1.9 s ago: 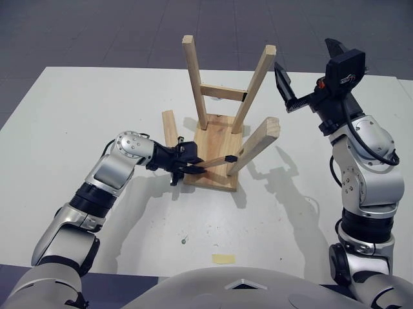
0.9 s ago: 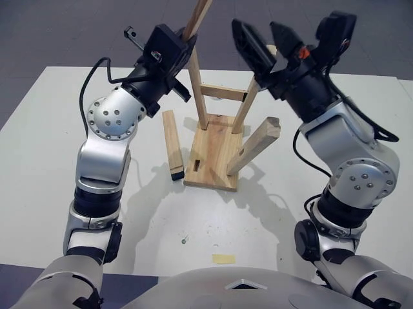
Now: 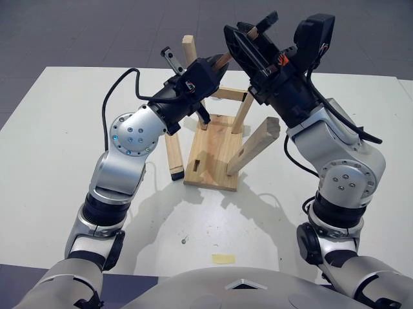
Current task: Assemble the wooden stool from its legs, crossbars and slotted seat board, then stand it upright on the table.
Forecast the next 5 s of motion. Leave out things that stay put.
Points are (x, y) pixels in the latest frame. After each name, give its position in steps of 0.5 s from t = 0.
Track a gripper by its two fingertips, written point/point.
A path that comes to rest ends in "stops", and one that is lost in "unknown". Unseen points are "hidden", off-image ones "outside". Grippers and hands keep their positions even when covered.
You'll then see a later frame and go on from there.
short wooden crossbar with black ends: (241, 43) (248, 42) (249, 55) (242, 76) (236, 80) (235, 82) (212, 111) (185, 147) (199, 152) (205, 154) (208, 152)
left gripper: (221, 55)/(228, 64) (216, 48)/(230, 68) (212, 50)/(232, 94) (215, 64)/(231, 108) (218, 79)/(227, 100) (215, 83)/(223, 95) (195, 109)/(202, 119) (171, 140)/(176, 151) (185, 145)/(189, 154) (191, 146)/(195, 156) (196, 145)/(199, 155)
right gripper: (225, 26)/(238, 23) (241, 18)/(254, 19) (250, 28)/(263, 30) (244, 51)/(256, 52) (240, 56)/(252, 58) (242, 60)/(254, 62) (255, 118)/(263, 95) (271, 189)/(272, 136) (254, 161)/(267, 127) (252, 153)/(264, 128) (256, 153)/(268, 128)

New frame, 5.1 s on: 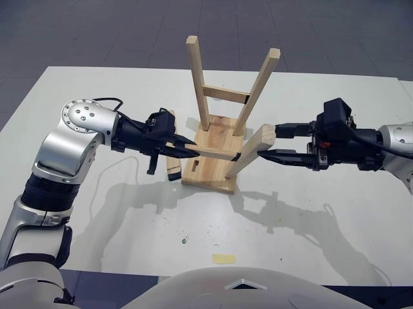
partly assembled wooden stool: (225, 127) (227, 129) (228, 128) (227, 128) (224, 129) (224, 129) (214, 135) (214, 134) (216, 133) stops
short wooden crossbar with black ends: (209, 152) (212, 152) (214, 153) (212, 151) (210, 149) (210, 149) (201, 155) (200, 154) (200, 151) stops
left gripper: (197, 144)/(200, 154) (201, 144)/(204, 154) (203, 145)/(206, 156) (211, 144)/(212, 154) (217, 135)/(217, 157) (219, 124)/(218, 165) (210, 121)/(210, 165) (168, 81)/(194, 111) (127, 83)/(169, 98) (123, 85)/(168, 102) (127, 81)/(173, 103)
right gripper: (257, 153)/(268, 127) (257, 153)/(270, 128) (257, 152)/(271, 128) (253, 153)/(268, 129) (249, 154)/(265, 130) (248, 154)/(264, 130) (241, 162)/(256, 136) (239, 161)/(255, 137) stops

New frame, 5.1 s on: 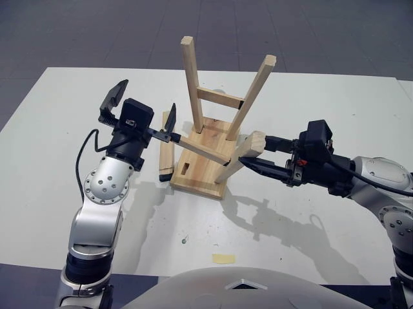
partly assembled wooden stool: (217, 132) (217, 132) (217, 133) (220, 133) (219, 133) (219, 132) (223, 128) (225, 125) stops
short wooden crossbar with black ends: (200, 149) (200, 151) (200, 152) (202, 153) (201, 152) (202, 150) (209, 146) (214, 142) stops
slotted wooden leg with black tip: (166, 145) (167, 145) (168, 145) (168, 145) (167, 145) (166, 145) (166, 145) (166, 146) (148, 145) (147, 143) (143, 136)
left gripper: (128, 80)/(174, 103) (128, 79)/(174, 102) (113, 85)/(160, 104) (121, 97)/(167, 113) (96, 77)/(148, 91) (81, 70)/(138, 83) (111, 118)/(160, 126) (133, 157)/(175, 162) (99, 154)/(144, 165) (112, 143)/(150, 156) (119, 142)/(143, 151)
right gripper: (238, 159)/(256, 138) (238, 158)/(255, 137) (237, 158)/(254, 137) (239, 157)/(255, 136) (238, 157)/(254, 136) (239, 149)/(257, 128) (250, 114)/(276, 88) (262, 78)/(295, 50) (271, 65)/(308, 41) (272, 65)/(309, 42) (280, 53)/(317, 35)

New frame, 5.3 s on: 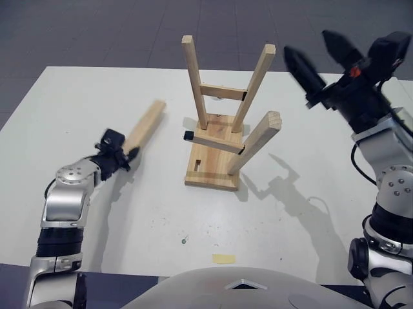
slotted wooden leg with black tip: (141, 131) (195, 32) (224, 29) hidden hidden hidden (298, 3) (265, 8) (259, 8) (257, 8) (251, 8)
left gripper: (123, 141)/(139, 147) (177, 23)/(205, 39) (209, 23)/(235, 42) (213, 21)/(241, 34) (212, 10)/(242, 17) (210, 0)/(244, 0) (200, 0)/(233, 0) (200, 0)/(229, 0) (204, 0)/(223, 0) (199, 0)/(216, 0) (196, 0)/(211, 0)
right gripper: (285, 46)/(323, 31) (252, 8)/(282, 5) (239, 0)/(257, 0) (267, 0)/(283, 0) (305, 0)/(320, 0) (342, 0)/(358, 0) (308, 0)/(294, 2) (286, 0)/(274, 6) (279, 5)/(268, 13) (279, 3)/(267, 12) (276, 3)/(261, 15)

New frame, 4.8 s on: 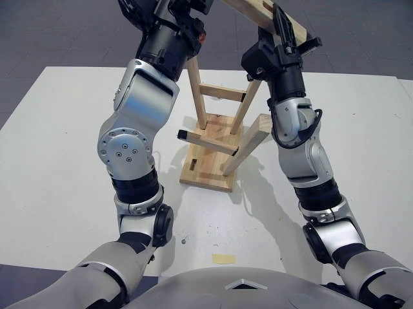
partly assembled wooden stool: (222, 126) (221, 126) (221, 126) (220, 126) (220, 126) (221, 126) (220, 125) (220, 122) (227, 111) stops
short wooden crossbar with black ends: (208, 142) (206, 142) (205, 142) (203, 142) (203, 142) (204, 142) (203, 142) (200, 137) (202, 122) stops
slotted wooden leg with black tip: (254, 9) (247, 7) (239, 5) (232, 3) (154, 27) (113, 71) (146, 93) (153, 97) (162, 97) (168, 98) (172, 98)
left gripper: (198, 0)/(214, 0) (192, 0)/(207, 0) (185, 0)/(200, 0) (179, 0)/(193, 0) (113, 0)/(126, 2) (86, 29)/(98, 34) (125, 55)/(137, 59) (134, 61)/(146, 64) (143, 62)/(155, 65) (150, 63)/(161, 66) (158, 62)/(169, 66)
right gripper: (274, 3)/(263, 13) (279, 2)/(259, 18) (284, 1)/(256, 23) (288, 0)/(252, 28) (268, 66)/(268, 47) (244, 151)/(256, 100) (238, 140)/(251, 110) (229, 132)/(239, 115) (222, 120)/(236, 104) stops

